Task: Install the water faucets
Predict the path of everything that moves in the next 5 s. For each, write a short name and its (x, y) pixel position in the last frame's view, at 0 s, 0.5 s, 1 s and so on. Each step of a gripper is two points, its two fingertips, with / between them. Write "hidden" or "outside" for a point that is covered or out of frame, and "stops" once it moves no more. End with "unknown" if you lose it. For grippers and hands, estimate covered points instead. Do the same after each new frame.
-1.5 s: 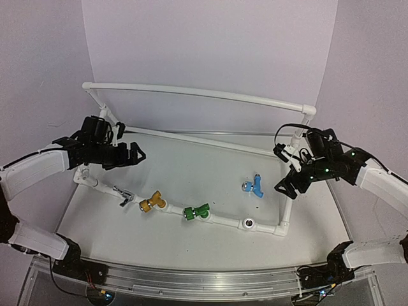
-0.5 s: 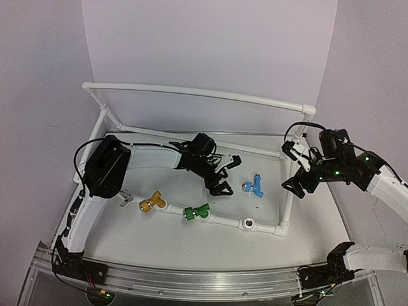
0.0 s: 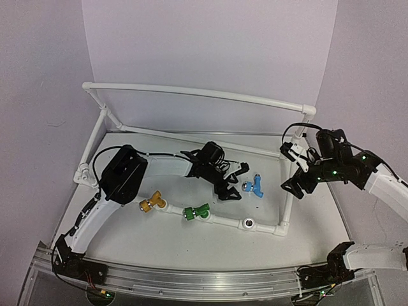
blue faucet: (254, 186) (254, 188) (254, 189) (252, 188) (247, 179) (242, 171) (240, 165) (240, 158) (248, 157) (253, 158) (258, 164)
white pipe frame with fittings: (194, 158) (194, 158) (194, 158) (194, 157) (194, 153) (194, 148) (194, 146) stops
left gripper: (241, 198)/(238, 181) (244, 198)/(241, 183) (247, 198)/(245, 184) (248, 196)/(246, 184) (244, 188)/(241, 177) (240, 181)/(235, 170) (238, 173)/(234, 163) (239, 165)/(235, 157) (246, 161)/(244, 156) (247, 161)/(245, 156) (243, 157)/(242, 152)
right gripper: (281, 185)/(300, 199) (283, 188)/(301, 201) (285, 191)/(302, 202) (286, 186)/(301, 197) (287, 162)/(299, 173) (287, 137)/(296, 150) (293, 132)/(308, 146) (297, 138)/(318, 148) (270, 164)/(273, 144) (258, 169)/(259, 154) (262, 173)/(264, 161)

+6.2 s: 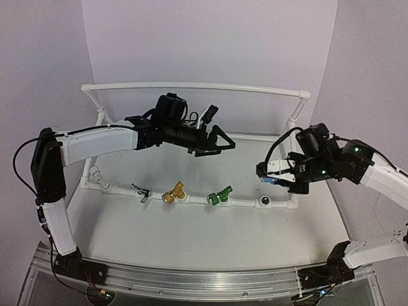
blue faucet: (272, 180) (269, 193) (266, 198) (267, 199) (267, 199) (268, 199) (268, 200) (264, 200) (262, 199) (262, 198) (263, 193)
left gripper: (235, 147)/(234, 143) (226, 145)/(226, 141) (221, 144)/(221, 141) (219, 143)/(219, 140) (218, 143)/(218, 140) (216, 142)/(216, 139) (215, 141)/(215, 138) (213, 141)/(212, 138) (209, 144)/(209, 141) (206, 150)/(206, 147) (201, 158)/(201, 155)
right gripper: (273, 184)/(274, 177) (270, 197)/(271, 190) (266, 201)/(267, 195) (267, 202)/(267, 196) (268, 203)/(268, 196) (269, 204)/(268, 197) (269, 204)/(268, 197) (265, 204)/(265, 197) (263, 203)/(263, 196) (263, 203)/(264, 196) (263, 199)/(265, 192)

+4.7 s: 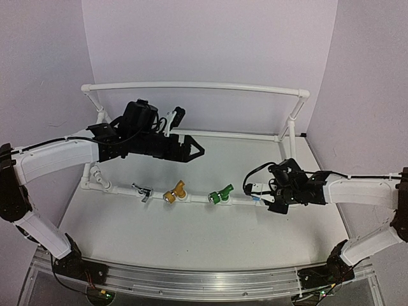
blue faucet: (262, 198) (263, 190) (265, 182) (265, 178) (266, 176) (267, 175) (271, 156) (266, 127) (257, 142) (252, 151) (252, 159)
left gripper: (204, 153)/(204, 150) (198, 163)/(198, 160) (192, 173)/(191, 170) (190, 171)/(190, 168) (190, 169)/(190, 166) (192, 166)/(192, 163) (202, 164)/(198, 154) (219, 169)/(208, 144) (236, 177)/(225, 154) (245, 176)/(236, 161) (244, 179)/(238, 169)
right gripper: (263, 203)/(264, 196) (264, 195)/(266, 188) (265, 187)/(268, 181) (266, 185)/(269, 178) (266, 183)/(270, 176) (268, 182)/(271, 175) (269, 164)/(273, 157) (260, 140)/(263, 132) (252, 157)/(255, 147) (248, 166)/(251, 155) (252, 172)/(254, 157)

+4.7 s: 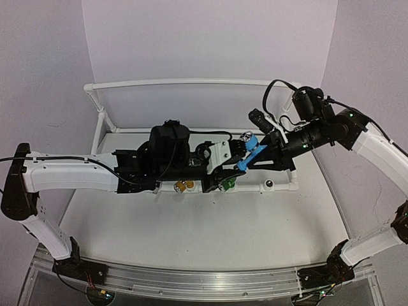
blue faucet: (252, 152) (252, 165) (254, 168) (253, 168) (257, 171) (265, 178) (270, 181) stops
left gripper: (245, 173)/(239, 163) (242, 184)/(238, 174) (243, 187)/(239, 177) (243, 187)/(239, 177) (237, 181)/(229, 170) (224, 169)/(208, 156) (216, 162)/(195, 150) (214, 160)/(192, 149) stops
right gripper: (247, 167)/(251, 156) (256, 177)/(257, 158) (254, 182)/(256, 161) (252, 180)/(255, 166) (255, 180)/(258, 171) (265, 183)/(266, 176) (270, 184)/(271, 178) stops

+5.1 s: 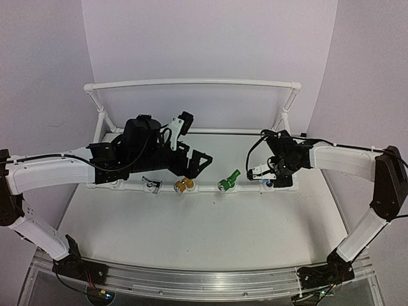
blue faucet: (270, 180) (269, 183) (269, 183) (268, 182) (267, 179) (269, 177) (270, 175) (272, 176) (274, 176) (273, 192) (275, 211)
left gripper: (212, 159)/(190, 148) (212, 159)/(190, 148) (212, 159)/(189, 148) (209, 158)/(186, 147) (208, 157)/(185, 146) (208, 156)/(184, 145) (207, 155)/(184, 144) (206, 152)/(182, 142) (205, 149)/(181, 139) (205, 149)/(181, 139) (216, 182)/(196, 164)
right gripper: (270, 184)/(270, 177) (270, 186)/(270, 179) (270, 186)/(270, 180) (269, 185)/(270, 179) (267, 182)/(270, 177) (267, 181)/(272, 176) (268, 179)/(273, 175) (267, 181)/(274, 177) (267, 183)/(275, 179) (265, 188)/(275, 183) (275, 198)/(283, 191)

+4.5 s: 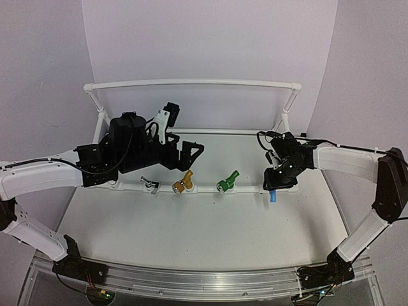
blue faucet: (273, 191) (275, 210) (276, 226) (276, 226) (276, 225) (270, 196) (257, 191) (242, 201) (238, 199) (231, 162) (222, 123)
left gripper: (204, 147)/(180, 138) (215, 179)/(195, 162) (225, 205)/(209, 181) (229, 192)/(211, 171) (220, 179)/(201, 162) (224, 171)/(219, 164) (230, 177)/(229, 174) (234, 190)/(233, 186) (229, 189)/(230, 185) (214, 158)/(216, 152) (198, 126)/(202, 118)
right gripper: (264, 187)/(274, 182) (274, 197)/(282, 191) (286, 213)/(291, 205) (287, 236)/(284, 222) (284, 236)/(281, 223) (275, 203)/(273, 193) (263, 196)/(261, 186) (251, 206)/(249, 195) (248, 191)/(246, 169) (248, 158)/(250, 130) (238, 129)/(244, 107)

